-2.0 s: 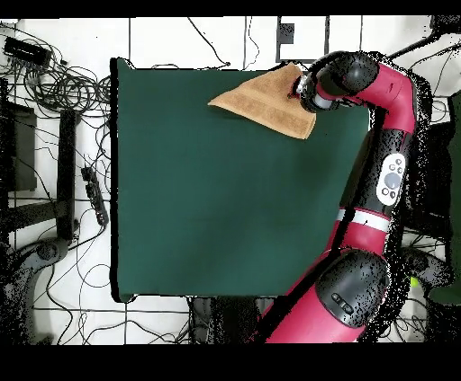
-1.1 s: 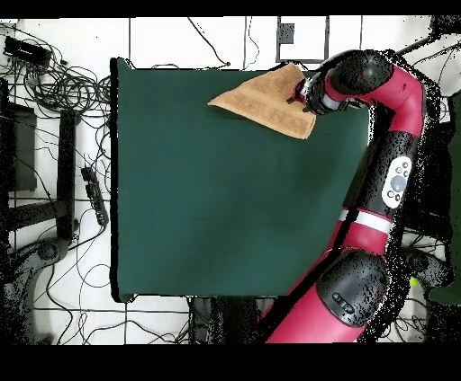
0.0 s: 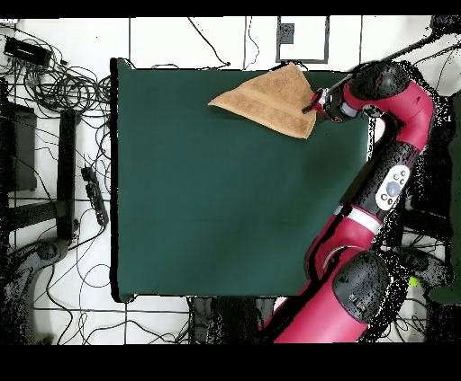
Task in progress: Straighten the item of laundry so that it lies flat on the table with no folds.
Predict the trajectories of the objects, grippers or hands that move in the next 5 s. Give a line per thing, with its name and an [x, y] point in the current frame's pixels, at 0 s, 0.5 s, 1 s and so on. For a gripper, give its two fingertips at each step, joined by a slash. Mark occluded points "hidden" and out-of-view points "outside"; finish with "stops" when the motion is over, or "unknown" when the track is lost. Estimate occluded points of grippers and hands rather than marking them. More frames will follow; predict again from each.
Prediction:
tan towel: [272, 101] [272, 101] [272, 100] [272, 98] [274, 96] [274, 96] [272, 96] [270, 93] [268, 93] [264, 92] [259, 92]
gripper: [304, 111]/[315, 118] [303, 109]/[314, 116] [304, 106]/[314, 113] [305, 102]/[314, 109] [310, 100]/[310, 100] [310, 99]/[310, 100] [308, 100]/[309, 100] [305, 96]/[305, 97] [300, 97]/[301, 97] [294, 98]/[295, 98] [280, 98]/[281, 98]

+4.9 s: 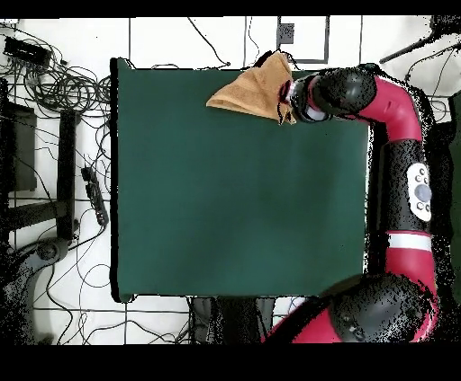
tan towel: [259, 91] [256, 94] [257, 98] [261, 101] [258, 99] [254, 94] [269, 96] [281, 94] [291, 90] [297, 87] [301, 87]
gripper: [285, 98]/[286, 98] [269, 100]/[269, 100] [276, 104]/[276, 104] [288, 108]/[289, 108] [282, 98]/[282, 98] [276, 84]/[277, 84] [294, 84]/[295, 84] [307, 80]/[307, 80] [316, 71]/[316, 71] [303, 48]/[315, 63] [292, 35]/[304, 50]

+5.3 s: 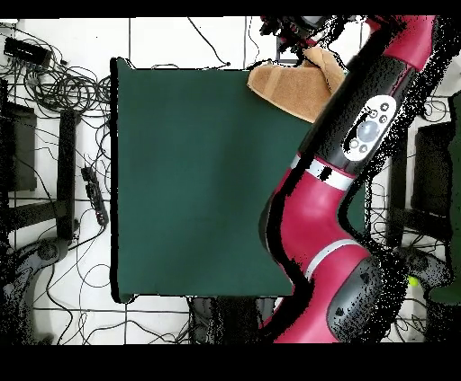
gripper: [276, 30]/[290, 44] [269, 36]/[282, 47] [271, 58]/[281, 70] [266, 75]/[276, 87] [254, 88]/[263, 99] [254, 89]/[262, 99] [253, 89]/[262, 99] [260, 94]/[260, 95] [260, 92]/[260, 92] [257, 76]/[261, 82] [255, 62]/[262, 72]

